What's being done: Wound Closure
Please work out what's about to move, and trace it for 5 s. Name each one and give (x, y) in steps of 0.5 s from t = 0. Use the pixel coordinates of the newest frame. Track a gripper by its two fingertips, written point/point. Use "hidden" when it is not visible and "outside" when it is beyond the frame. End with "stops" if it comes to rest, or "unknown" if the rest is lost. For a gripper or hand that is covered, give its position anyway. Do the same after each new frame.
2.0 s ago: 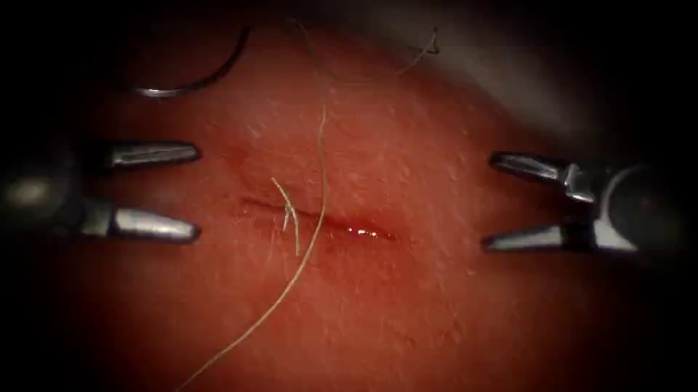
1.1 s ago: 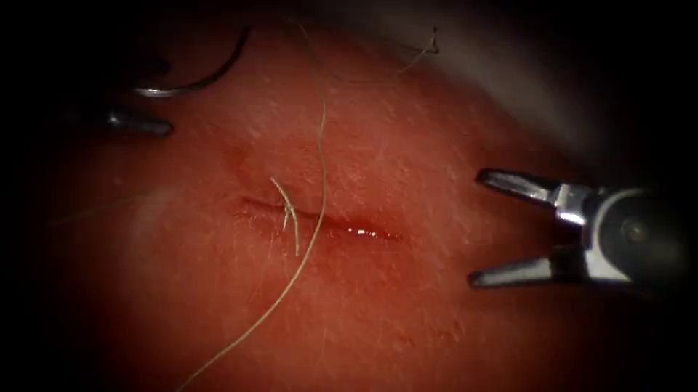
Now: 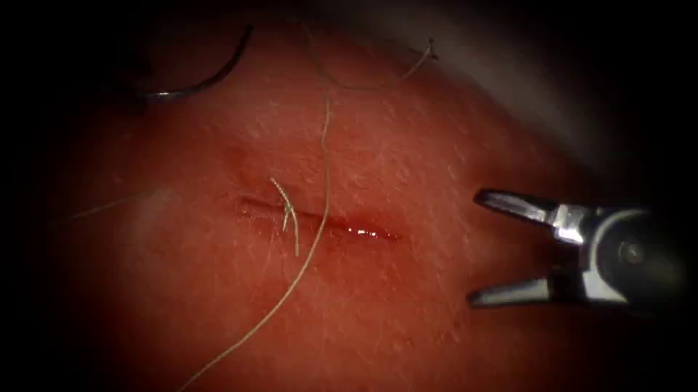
curved suture needle: (200, 79) (183, 68) (207, 163) (292, 216) (323, 232) (349, 243) (358, 257) (351, 257) (349, 247) (345, 246) (336, 249)
pale suture thread: (326, 163) (333, 152) (377, 147) (446, 147) (473, 149) (484, 154) (500, 158) (487, 159) (474, 166) (472, 178) (478, 199)
left gripper: (147, 87)/(148, 103) (129, 89)/(131, 105) (156, 193)/(156, 220) (238, 247)/(241, 278) (263, 264)/(266, 295) (282, 266)/(288, 309) (286, 230)/(306, 321) (283, 149)/(301, 233) (312, 186)/(328, 263) (326, 221)/(340, 288) (310, 258)/(314, 295)
right gripper: (474, 196)/(467, 299) (456, 210)/(445, 318) (363, 193)/(344, 298) (361, 172)/(335, 251) (356, 171)/(337, 219) (334, 181)/(330, 201) (362, 189)/(360, 213) (361, 189)/(361, 222) (362, 186)/(366, 225) (356, 194)/(361, 236) (350, 203)/(356, 247)

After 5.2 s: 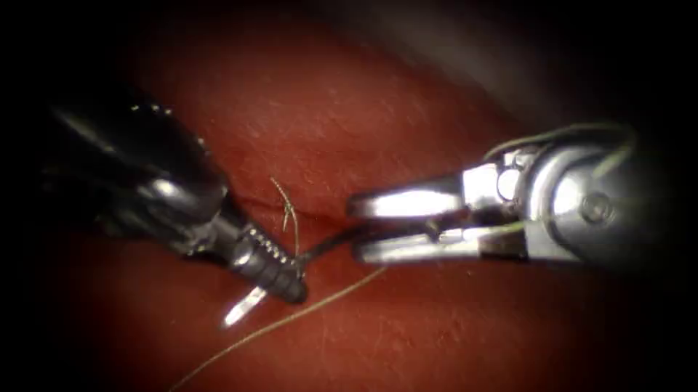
curved suture needle: (333, 250) (336, 242) (358, 248) (372, 232) (556, 196) (458, 199) (408, 187) (375, 144) (352, 135) (351, 150) (338, 170)
pale suture thread: (480, 207) (447, 152) (453, 163) (464, 174) (523, 234) (480, 191) (453, 163) (425, 147) (408, 155) (395, 169) (385, 187)
left gripper: (303, 273)/(304, 297) (341, 259)/(338, 272) (373, 259)/(376, 275) (390, 243)/(390, 258) (290, 277)/(301, 343) (330, 236)/(348, 289) (348, 264)/(365, 316) (346, 272)/(363, 323) (344, 274)/(362, 326) (337, 272)/(354, 323) (333, 271)/(351, 323)
right gripper: (348, 206)/(353, 252) (352, 113)/(340, 262) (377, 101)/(336, 225) (373, 146)/(358, 182) (571, 117)/(562, 145) (459, 130)/(449, 160) (411, 117)/(399, 144) (370, 78)/(362, 108) (340, 74)/(334, 106) (336, 95)/(330, 124) (322, 117)/(317, 145)

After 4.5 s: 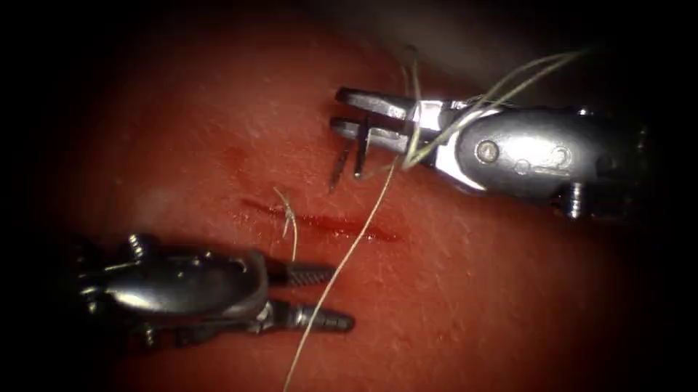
curved suture needle: (351, 150) (338, 170) (326, 190) (317, 214) (313, 237) (317, 235) (334, 195) (349, 167) (351, 154) (347, 144) (343, 150)
pale suture thread: (395, 169) (385, 187) (375, 205) (373, 219) (377, 226) (382, 212) (387, 191) (393, 173) (396, 160) (394, 151) (386, 150)
left gripper: (337, 272)/(354, 323) (333, 271)/(351, 323) (330, 270)/(348, 322) (325, 267)/(343, 319) (320, 263)/(337, 314) stops
right gripper: (336, 95)/(330, 124) (322, 117)/(317, 145) (308, 140)/(303, 167) (299, 168)/(295, 195) (296, 195)/(292, 223) (299, 192)/(293, 219) (311, 148)/(306, 176) (323, 121)/(320, 148) (328, 102)/(324, 130) (333, 80)/(327, 107) (329, 80)/(324, 102)

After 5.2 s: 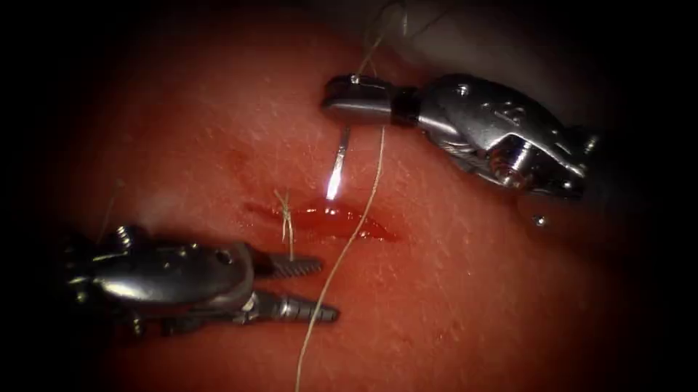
curved suture needle: (341, 156) (330, 178) (327, 191) (325, 208) (313, 248) (328, 221) (331, 216) (332, 217) (325, 208) (309, 264) (298, 302)
pale suture thread: (382, 152) (377, 163) (376, 163) (373, 161) (361, 163) (367, 159) (369, 158) (370, 161) (367, 163) (356, 173) (354, 182)
left gripper: (322, 266)/(338, 315) (318, 266)/(334, 315) (317, 265)/(332, 314) (315, 265)/(329, 313) (300, 274)/(323, 315) (312, 278)/(312, 341) (342, 260)/(332, 324) (360, 257)/(346, 310) (352, 264)/(344, 297) (323, 320)/(321, 346) (303, 360)/(302, 386)
right gripper: (326, 86)/(322, 107) (312, 110)/(306, 131) (306, 138)/(302, 156) (300, 173)/(298, 186) (286, 219)/(284, 230) (348, 141)/(361, 182) (377, 135)/(393, 182) (372, 147)/(388, 195) (372, 148)/(388, 196) (386, 148)/(402, 196) (357, 187)/(380, 259)

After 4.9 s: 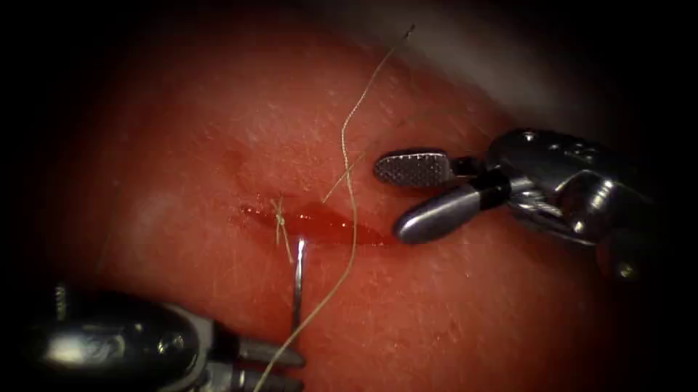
curved suture needle: (298, 303) (297, 301) (288, 295) (284, 291) (335, 302) (293, 228) (268, 181) (288, 188) (305, 196) (316, 199) (316, 203)
pale suture thread: (352, 183) (360, 180) (363, 174) (365, 169) (352, 186) (318, 191) (322, 191) stops
left gripper: (303, 360)/(302, 387) (303, 358)/(301, 384) (296, 354)/(294, 381) (292, 351)/(289, 380) (334, 384)/(329, 390) (303, 314)/(297, 339) (285, 264)/(278, 293) (302, 274)/(297, 304) (321, 287)/(314, 315) (333, 291)/(327, 318) (348, 298)/(342, 326)
right gripper: (374, 168)/(394, 233) (287, 266)/(323, 365) (330, 310)/(349, 362) (365, 343)/(370, 357) (392, 315)/(397, 330) (422, 117)/(423, 133) (363, 140)/(356, 175) (309, 182)/(296, 225) (322, 177)/(316, 215) (297, 176)/(293, 211) (284, 176)/(286, 195)

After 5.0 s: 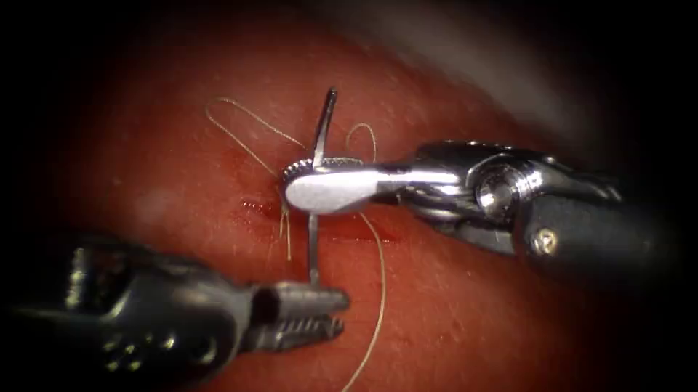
curved suture needle: (316, 203) (340, 213) (350, 209) (361, 204) (368, 200) (365, 194) (362, 191) (349, 194) (334, 185) (329, 187) (324, 189)
pale suture thread: (325, 195) (329, 195) (331, 194) (332, 193) (333, 192) (330, 196) (327, 200) (327, 205) (325, 211) stops
left gripper: (348, 298)/(342, 326) (363, 268)/(368, 358) (344, 254)/(349, 324) (326, 241)/(331, 291) (313, 230)/(316, 259) (317, 232)/(319, 250) (324, 235)/(324, 243) (316, 237)/(312, 246) (302, 240)/(297, 252) (298, 258)/(293, 270) (293, 276)/(289, 289)
right gripper: (284, 176)/(286, 195) (311, 167)/(313, 180) (327, 151)/(327, 168) (343, 135)/(340, 156) (354, 122)/(350, 146) (351, 115)/(346, 140) (348, 110)/(344, 137) (334, 109)/(329, 136) (317, 108)/(311, 133) (314, 114)/(308, 139) (311, 119)/(304, 146)

